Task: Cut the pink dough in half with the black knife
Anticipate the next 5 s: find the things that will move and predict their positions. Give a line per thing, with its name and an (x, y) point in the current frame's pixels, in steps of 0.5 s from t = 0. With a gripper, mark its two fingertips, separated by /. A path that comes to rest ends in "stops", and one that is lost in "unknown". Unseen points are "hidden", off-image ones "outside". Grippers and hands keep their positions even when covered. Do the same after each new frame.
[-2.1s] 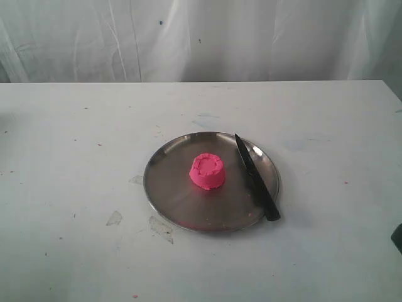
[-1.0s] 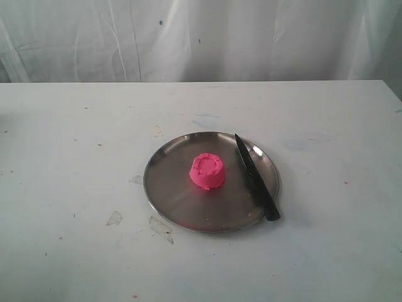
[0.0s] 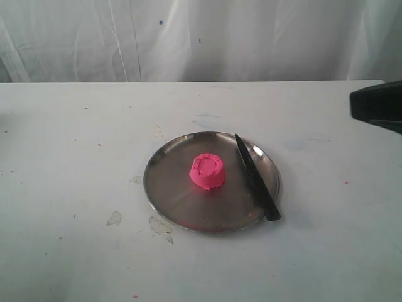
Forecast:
robot's right gripper: (352, 106)/(352, 106) (292, 129)/(292, 129) (273, 184)/(273, 184) (248, 195)/(248, 195) (351, 31)/(351, 31) outside (326, 114)/(326, 114) (288, 107)/(288, 107) (337, 95)/(337, 95) (332, 101)/(332, 101) (374, 154)/(374, 154)

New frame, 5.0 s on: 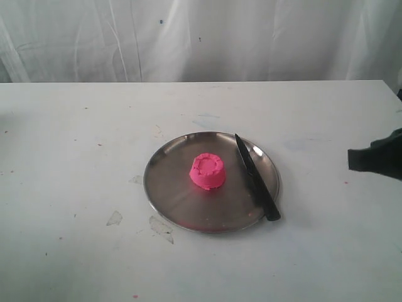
black knife: (258, 178) (258, 178) (258, 178) (258, 178) (258, 178) (258, 178) (258, 178) (257, 178) (256, 179) (253, 180) (259, 141)
robot's right gripper: (374, 154)/(374, 154) (302, 198)/(302, 198) (274, 173)/(274, 173) (288, 163)/(292, 166) (271, 166)/(279, 171) (268, 165)/(276, 169) (255, 173)/(265, 176) (252, 181)/(262, 183) (245, 191)/(257, 193) (250, 193)/(257, 194) (254, 157)/(260, 157)

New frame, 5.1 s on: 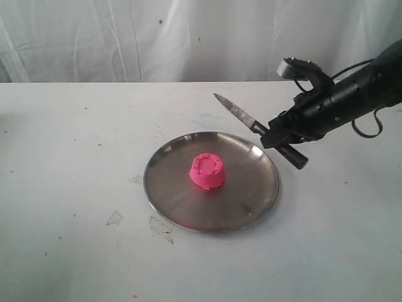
black knife: (261, 131) (263, 126) (249, 150) (255, 147) (255, 147) (256, 149) (253, 154) (246, 154) (245, 156) (243, 167) (234, 176)
robot's left gripper: outside outside outside outside outside (79, 102)/(80, 101) (163, 105)/(164, 104) (166, 72)/(166, 71) (175, 55)/(176, 54) (189, 100)/(190, 98) (192, 117)/(193, 116)
robot's right gripper: (259, 145)/(265, 144) (263, 139)/(271, 136) (250, 162)/(259, 158) (257, 164)/(266, 159) (257, 161)/(266, 156) (260, 168)/(269, 162) (253, 172)/(261, 167) (250, 168)/(258, 163) (251, 170)/(259, 165) (244, 177)/(251, 171) (237, 188)/(244, 183)

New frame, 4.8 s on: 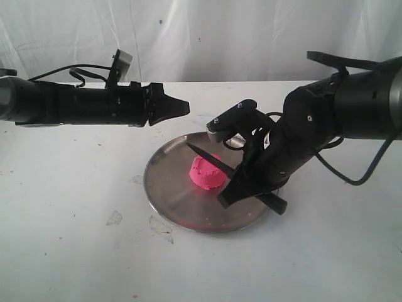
black knife: (237, 178) (231, 173) (231, 174) (230, 178) (230, 181) (230, 181) (231, 182) stops
robot's left gripper: (189, 110)/(190, 109) (196, 117)/(196, 115) (196, 119)/(197, 118) (196, 119)/(197, 118) (203, 137)/(204, 136) (202, 142)/(203, 141) (206, 147)/(207, 146) (208, 150)/(209, 149) (214, 150)/(215, 149) (212, 149)/(213, 148) (199, 142)/(200, 141)
robot's right gripper: (241, 191)/(248, 186) (235, 187)/(242, 181) (235, 187)/(243, 181) (236, 195)/(243, 190) (236, 195)/(243, 190) (236, 195)/(243, 190) (236, 196)/(243, 190) (236, 196)/(243, 190) (236, 196)/(243, 190) (238, 199)/(245, 193) (238, 199)/(245, 193)

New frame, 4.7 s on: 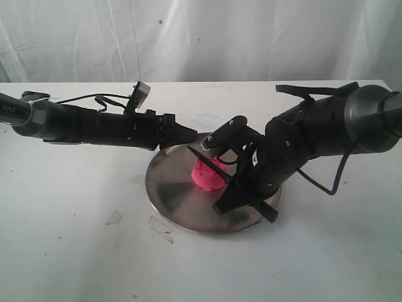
robot's left gripper: (199, 139)/(200, 138) (200, 147)/(201, 146) (203, 150)/(204, 149) (203, 150)/(204, 150) (203, 152)/(204, 151) (202, 153)/(204, 152) (201, 155)/(203, 154) (190, 159)/(191, 159) (183, 137)/(185, 136) (196, 139)/(198, 139) (191, 145)/(192, 145)

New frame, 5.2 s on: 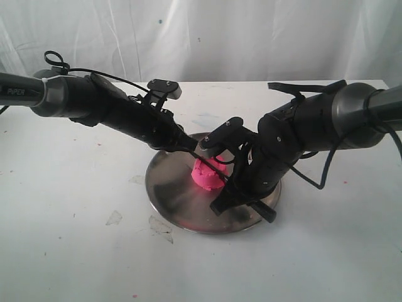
black knife: (231, 185) (231, 185) (231, 185) (231, 185) (232, 185) (232, 187) (233, 188) (233, 188) (234, 189) (240, 194) (248, 201)
robot's left gripper: (191, 145)/(192, 145) (191, 145)/(193, 146) (194, 152)/(195, 152) (194, 152)/(196, 153) (194, 156)/(195, 156) (194, 156)/(196, 157) (194, 157)/(196, 157) (194, 158)/(196, 158) (194, 158)/(196, 158) (177, 127)/(179, 127) (176, 129)/(177, 130)
robot's right gripper: (237, 200)/(244, 195) (237, 200)/(244, 195) (238, 201)/(245, 196) (238, 203)/(245, 198) (239, 202)/(245, 196) (239, 205)/(246, 200) (240, 207)/(246, 202) (241, 204)/(248, 198) (242, 211)/(248, 205) (247, 217)/(254, 211) (257, 225)/(263, 219)

